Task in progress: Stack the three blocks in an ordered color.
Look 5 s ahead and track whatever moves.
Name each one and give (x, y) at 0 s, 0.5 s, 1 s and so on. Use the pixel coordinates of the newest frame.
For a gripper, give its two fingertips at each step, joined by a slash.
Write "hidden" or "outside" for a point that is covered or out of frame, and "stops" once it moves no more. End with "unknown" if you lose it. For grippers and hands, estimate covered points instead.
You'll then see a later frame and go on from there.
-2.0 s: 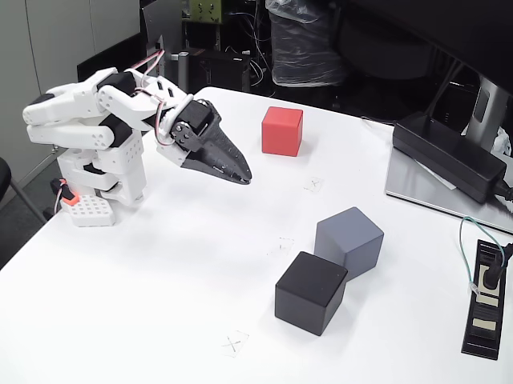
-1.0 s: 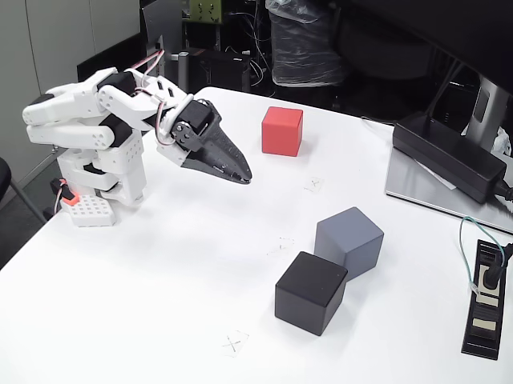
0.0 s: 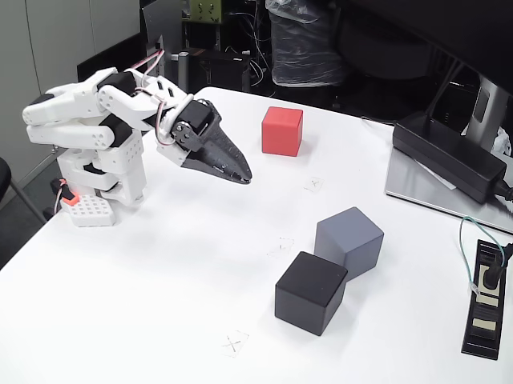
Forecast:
blue-gray cube: (349, 243) (349, 243) (349, 243) (349, 243) (349, 243) (349, 243) (349, 243) (349, 243) (349, 240) (348, 224) (347, 207)
gripper: (252, 181)/(252, 181) (257, 158)/(275, 124) (250, 131)/(272, 98) (257, 142)/(282, 111) (293, 181)/(324, 152) (319, 199)/(351, 176) (316, 211)/(348, 188) (329, 216)/(370, 186) (327, 237)/(367, 209) (333, 253)/(371, 227) (328, 238)/(359, 216)

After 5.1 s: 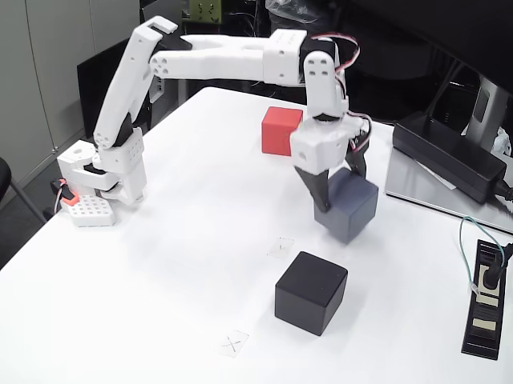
blue-gray cube: (346, 204) (330, 111) (302, 59) (296, 71) (290, 84) (285, 96) (288, 85) (286, 86) (289, 102) stops
gripper: (328, 215)/(356, 194) (319, 119)/(337, 99) (295, 68)/(305, 47) (281, 88)/(293, 70) (275, 106)/(288, 88) (275, 107)/(288, 88) (279, 92)/(293, 72) (276, 93)/(290, 74) (279, 108)/(297, 90) stops

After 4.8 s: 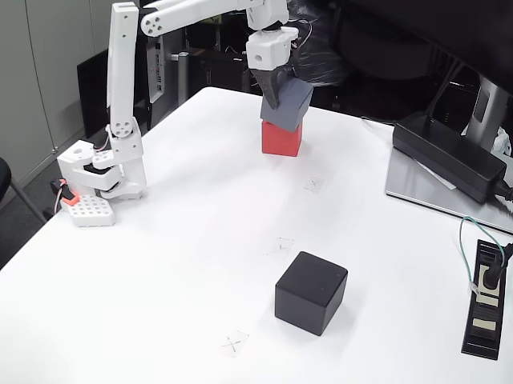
gripper: (277, 109)/(295, 91) (277, 109)/(295, 91) (277, 109)/(295, 91) (270, 103)/(285, 85) (271, 104)/(286, 86) (270, 102)/(290, 79) (288, 86)/(312, 57) (300, 134)/(379, 94) (252, 260)/(343, 272) (275, 269)/(353, 290) (283, 283)/(352, 305)

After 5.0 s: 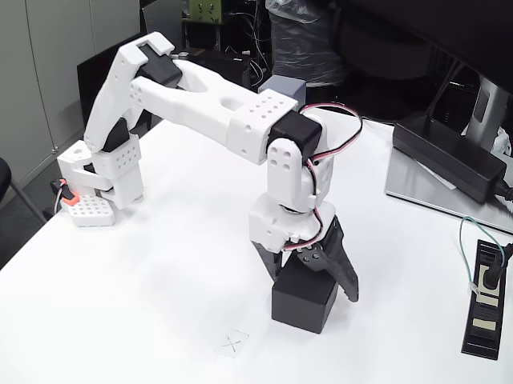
black cube: (306, 293) (329, 219) (321, 143) (291, 64) (278, 58) (275, 62) (274, 62) (275, 63) (269, 67) stops
gripper: (283, 283)/(352, 305) (306, 251)/(353, 257) (310, 121)/(350, 108) (276, 56)/(305, 33) (259, 69)/(287, 49) (255, 74)/(283, 56) (255, 75)/(283, 56) (255, 75)/(284, 55) (255, 74)/(290, 51) (255, 72)/(289, 48) (268, 66)/(291, 50)

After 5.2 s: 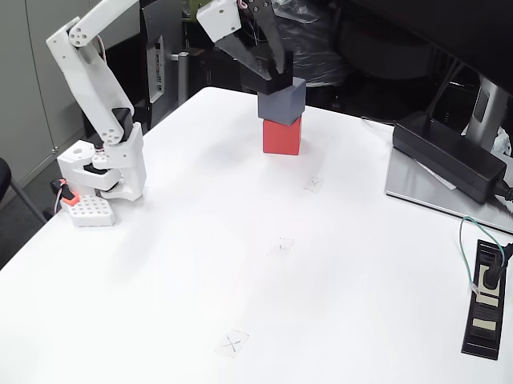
gripper: (273, 79)/(278, 75) (259, 117)/(259, 117) (256, 161)/(256, 161) (261, 184)/(261, 184) (258, 180)/(258, 180) (256, 182)/(256, 182) (256, 182)/(256, 182) (256, 182)/(256, 182) (257, 181)/(257, 181) (261, 170)/(261, 170) (261, 169)/(261, 169)

